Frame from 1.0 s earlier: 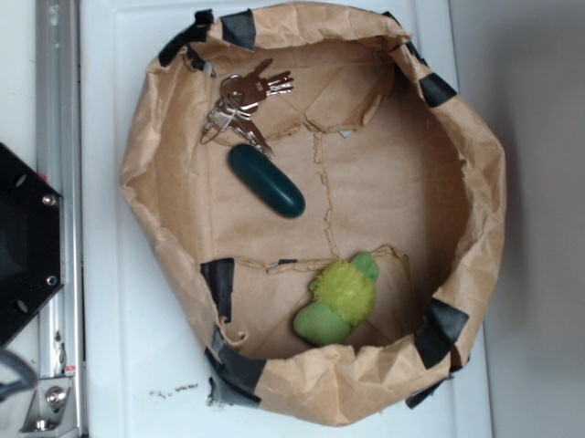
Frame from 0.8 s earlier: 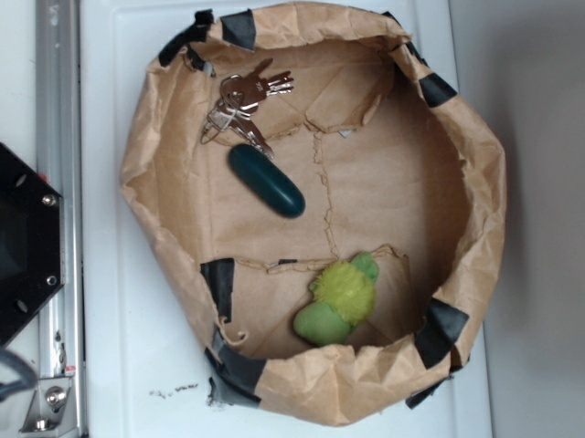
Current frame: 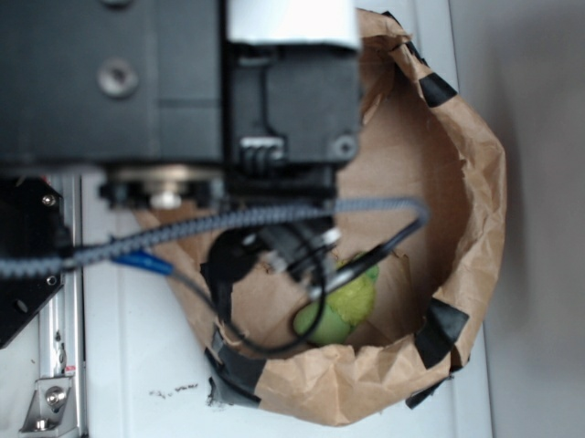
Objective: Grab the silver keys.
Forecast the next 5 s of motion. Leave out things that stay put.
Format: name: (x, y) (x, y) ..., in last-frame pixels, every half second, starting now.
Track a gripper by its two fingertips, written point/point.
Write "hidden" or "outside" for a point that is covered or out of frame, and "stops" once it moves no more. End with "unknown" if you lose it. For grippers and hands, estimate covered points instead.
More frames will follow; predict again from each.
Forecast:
robot's right gripper: (236, 135)/(293, 245) (254, 112)/(323, 192) (262, 162)/(324, 232) (265, 179)/(324, 245) (265, 179)/(324, 245) (240, 152)/(308, 205) (226, 141)/(295, 194) (237, 127)/(305, 178) (255, 110)/(317, 160) (256, 105)/(316, 153) (255, 111)/(311, 155)

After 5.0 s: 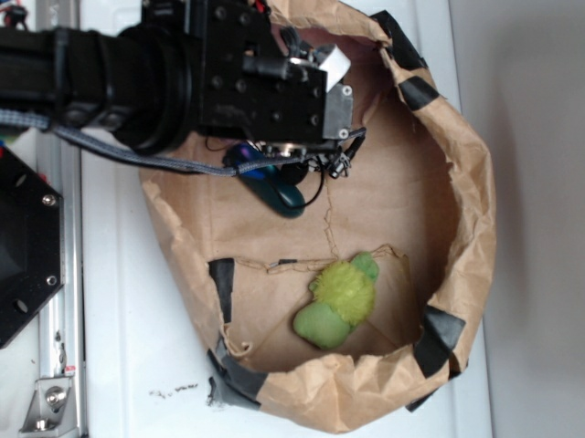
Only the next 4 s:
dark green toy cucumber: (263, 181) (260, 186) (256, 193) (257, 194) (255, 194) (255, 193) (247, 207) (232, 235) hidden
robot's right gripper: (255, 111)/(311, 155) (225, 108)/(285, 155) (207, 109)/(268, 156) (214, 114)/(271, 158) (231, 129)/(255, 147) (234, 133)/(250, 145) (229, 140)/(246, 153) (277, 200)/(296, 217) (286, 202)/(305, 220)

